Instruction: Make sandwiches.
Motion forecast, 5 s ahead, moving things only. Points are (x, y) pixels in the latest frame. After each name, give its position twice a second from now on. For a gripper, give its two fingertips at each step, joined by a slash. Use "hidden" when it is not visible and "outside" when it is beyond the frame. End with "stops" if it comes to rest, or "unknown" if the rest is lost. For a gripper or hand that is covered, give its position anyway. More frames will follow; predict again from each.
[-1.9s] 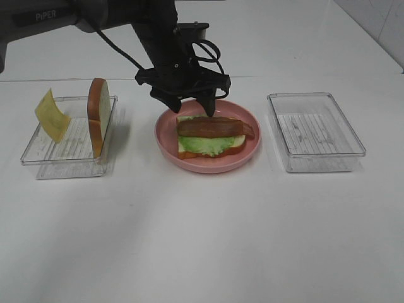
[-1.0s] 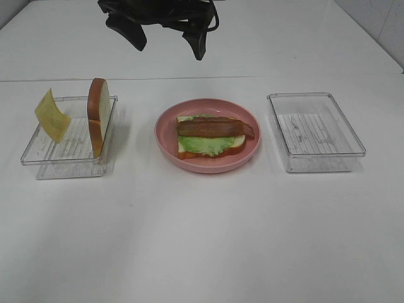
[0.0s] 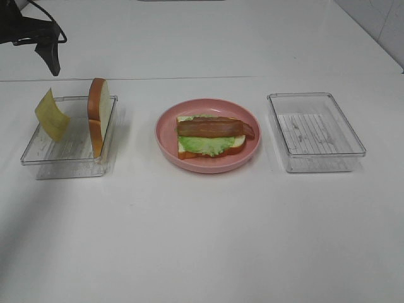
yellow cheese slice: (52, 117) (52, 117) (52, 117) (52, 117) (52, 117) (53, 112) (52, 98) (50, 48) (97, 2) (194, 10) (239, 57)
black robot gripper: (0, 74)/(56, 76) (10, 91)/(64, 92) (20, 108)/(73, 107) (29, 111)/(69, 110) (37, 111)/(61, 110) (43, 106)/(56, 106) (45, 92)/(49, 93) (35, 53)/(39, 54) outside outside (233, 51)/(237, 52)

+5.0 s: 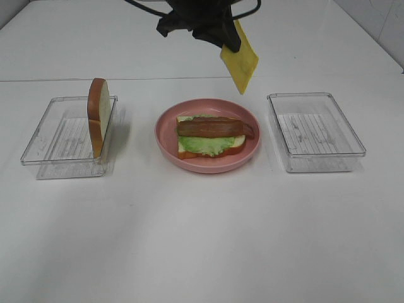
yellow cheese slice: (239, 57) (237, 101) (230, 120) (220, 121) (216, 123) stops
black robot gripper: (233, 51)/(237, 52) (231, 95)/(235, 95) (220, 115)/(224, 116) (209, 116)/(212, 118) (192, 109)/(217, 113) (174, 95)/(223, 103) outside outside (69, 42)/(132, 48) (67, 93)/(126, 99) (79, 104)/(128, 110)

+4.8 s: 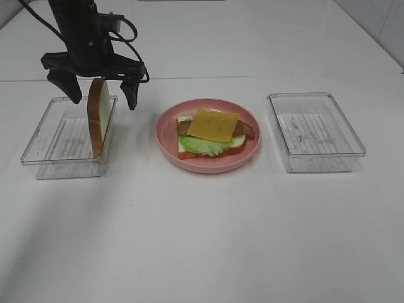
white bread slice: (99, 117) (98, 117) (97, 118) (96, 110) (89, 69) (101, 44) (175, 60) (208, 83) (216, 102) (218, 109) (215, 111)
black robot gripper: (77, 104)/(133, 110) (83, 105)/(121, 110) (89, 106)/(108, 110) (89, 96)/(104, 100) (80, 52)/(96, 57) (90, 24)/(107, 28) (161, 50)/(175, 45) (192, 78)/(205, 68) (200, 99)/(211, 87) (203, 108)/(213, 95) (199, 112)/(210, 99)

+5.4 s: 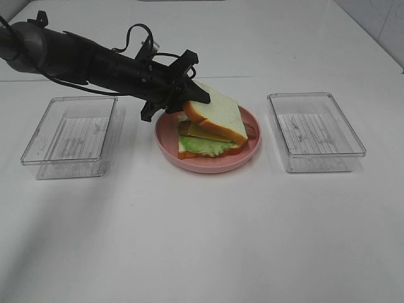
white bread slice: (215, 113) (213, 118) (207, 123) stops
black robot gripper: (199, 114)/(210, 101) (184, 121)/(213, 101) (151, 102)/(193, 86) (104, 74)/(155, 71) (45, 59)/(97, 62) (0, 65)/(33, 65) (0, 74)/(0, 73) outside outside outside outside

